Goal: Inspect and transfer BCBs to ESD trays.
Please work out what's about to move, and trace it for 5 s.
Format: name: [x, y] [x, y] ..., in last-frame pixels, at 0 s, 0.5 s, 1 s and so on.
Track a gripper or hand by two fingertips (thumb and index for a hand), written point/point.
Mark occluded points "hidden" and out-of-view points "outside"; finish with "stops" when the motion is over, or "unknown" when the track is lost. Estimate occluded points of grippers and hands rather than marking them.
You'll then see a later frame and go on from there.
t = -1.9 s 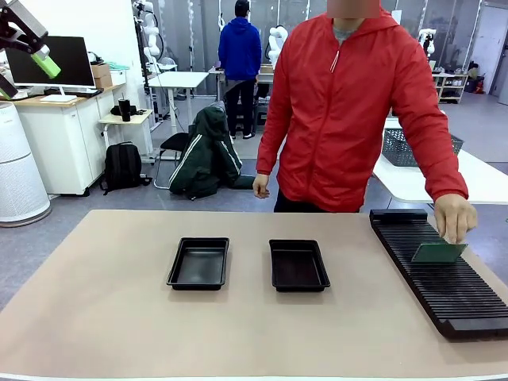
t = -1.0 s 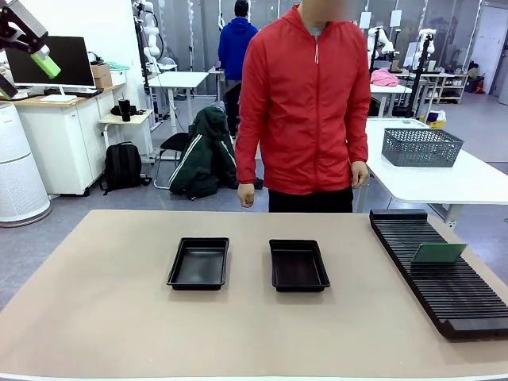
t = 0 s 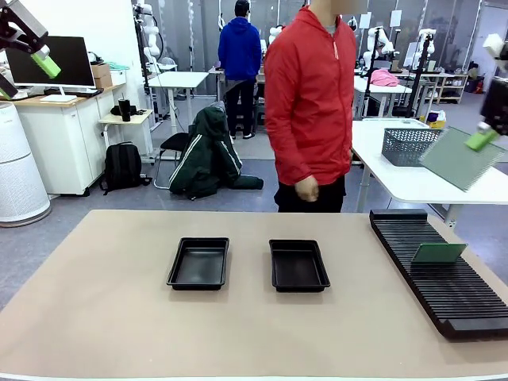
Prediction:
green perforated circuit board: [461, 159] [387, 145] [292, 167] [230, 195] [200, 216] [194, 231] [193, 244] [194, 254] [193, 264] [200, 265] [203, 268]
hand on the left: [316, 195]/[314, 201] [412, 110]/[418, 117] [422, 142]/[428, 146] [422, 141]/[427, 147] outside [405, 82]/[410, 85] outside outside outside [402, 86]/[408, 90] outside
robot's right gripper: [470, 149]/[470, 148] [394, 139]/[394, 138] [302, 162]/[302, 162] [234, 192]/[233, 192] [205, 216]/[205, 215] [202, 229]/[202, 229] [201, 241]/[201, 240] [202, 251]/[202, 250] [206, 261]/[196, 252] [216, 263]/[194, 247] [225, 253]/[194, 240]

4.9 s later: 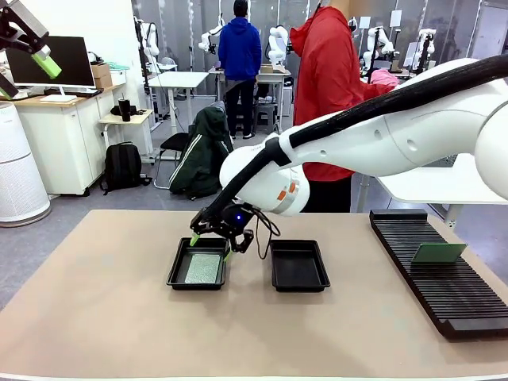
robot's left gripper: [55, 79]/[15, 96] [55, 79]/[15, 97] [55, 79]/[15, 97] [55, 79]/[15, 97] [55, 79]/[15, 97] [55, 79]/[15, 97] [74, 99]/[36, 112] [121, 139]/[84, 144] [180, 191]/[144, 191] [192, 227]/[157, 225] [191, 244]/[157, 242]
robot's right gripper: [223, 258]/[194, 243] [234, 236]/[199, 227] [245, 220]/[209, 214] [247, 218]/[211, 212] [246, 218]/[211, 213] [246, 218]/[211, 213] [246, 207]/[210, 199] [270, 199]/[234, 184] [291, 198]/[256, 182] [286, 199]/[251, 183] [286, 198]/[251, 182]

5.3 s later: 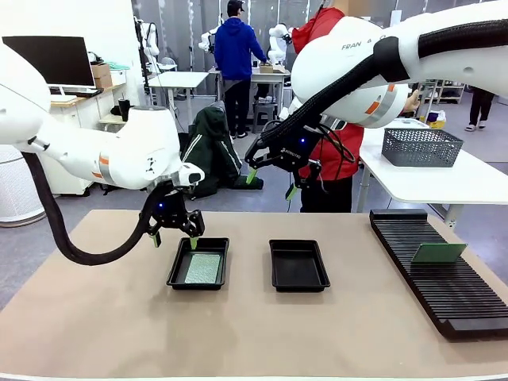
hand on the left: [418, 92]/[419, 102] [416, 94]/[419, 98] [415, 92]/[418, 97] [415, 92]/[418, 97] outside outside [381, 129]/[384, 132] [383, 129]/[386, 134] [386, 129]/[390, 134] [386, 129]/[389, 133] [379, 129]/[381, 133]
robot's left gripper: [193, 250]/[160, 247] [200, 261]/[168, 259] [197, 264]/[166, 262] [199, 264]/[167, 262] [199, 264]/[167, 262] [199, 264]/[167, 262] [188, 267]/[177, 266] [183, 266]/[180, 265] stops

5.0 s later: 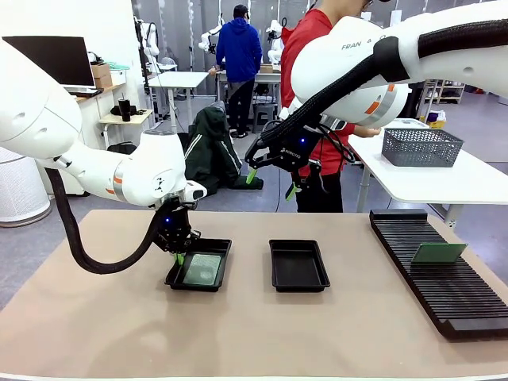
green perforated circuit board: [202, 269] [202, 269] [202, 269] [202, 268] [202, 267] [196, 261] [160, 260] [115, 259] [92, 261] [87, 267] [87, 272]
black plastic ESD tray: [199, 265] [199, 265] [199, 265] [199, 264] [198, 262] [192, 255] [154, 253] [109, 253] [85, 255] [79, 260] [79, 265]
hand on the left: [379, 129]/[381, 133] [398, 114]/[402, 117] [414, 137]/[420, 138] [418, 143]/[424, 146] [418, 145]/[425, 148] [418, 145]/[425, 148] [420, 124]/[427, 129] [424, 99]/[430, 104] [427, 85]/[433, 90] [427, 85]/[433, 85] [425, 87]/[431, 83]
robot's left gripper: [180, 265]/[179, 265] [180, 265]/[179, 265] [180, 265]/[179, 265] [180, 265]/[179, 265] [180, 260]/[179, 260] [174, 251]/[173, 251] [142, 247]/[141, 247] [88, 250]/[87, 250] [65, 255]/[64, 255] [60, 260]/[59, 260] [60, 266]/[59, 266]

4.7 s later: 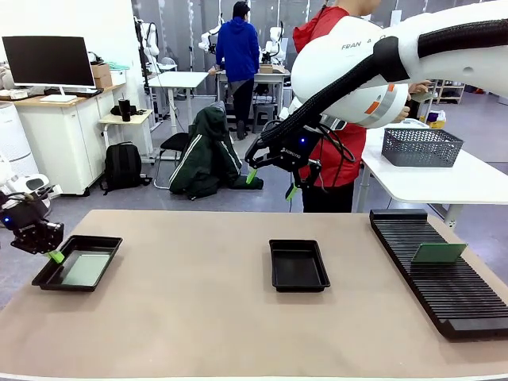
hand on the left: [425, 87]/[431, 83] [425, 87]/[430, 83] [425, 87]/[430, 83] [425, 87]/[430, 83] [424, 86]/[429, 82] [420, 85]/[425, 85] [415, 85]/[420, 88] [412, 85]/[417, 89] [411, 85]/[415, 89] [412, 86]/[415, 92] outside
robot's left gripper: [60, 263]/[59, 263] [60, 267]/[59, 267] [60, 266]/[59, 267] [64, 265]/[53, 268] [69, 260]/[42, 265] [62, 245]/[28, 249] [56, 225]/[19, 226] stops
robot's right gripper: [286, 198]/[251, 182] [286, 198]/[251, 182] [286, 198]/[251, 182] [286, 198]/[251, 182] [286, 198]/[251, 182] [286, 198]/[251, 182] [286, 198]/[251, 182] [286, 198]/[251, 182] [286, 198]/[251, 182] [286, 198]/[251, 182] [342, 185]/[304, 174]

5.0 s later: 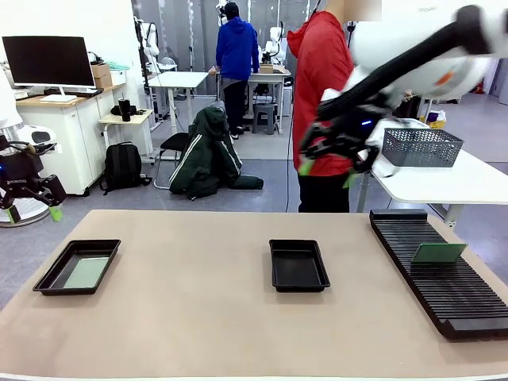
robot's right gripper: [342, 185]/[304, 174] [482, 139]/[443, 138] outside/[485, 132] outside/[485, 132] outside/[499, 134] outside outside outside outside [475, 157]/[498, 180] [453, 190]/[473, 215]

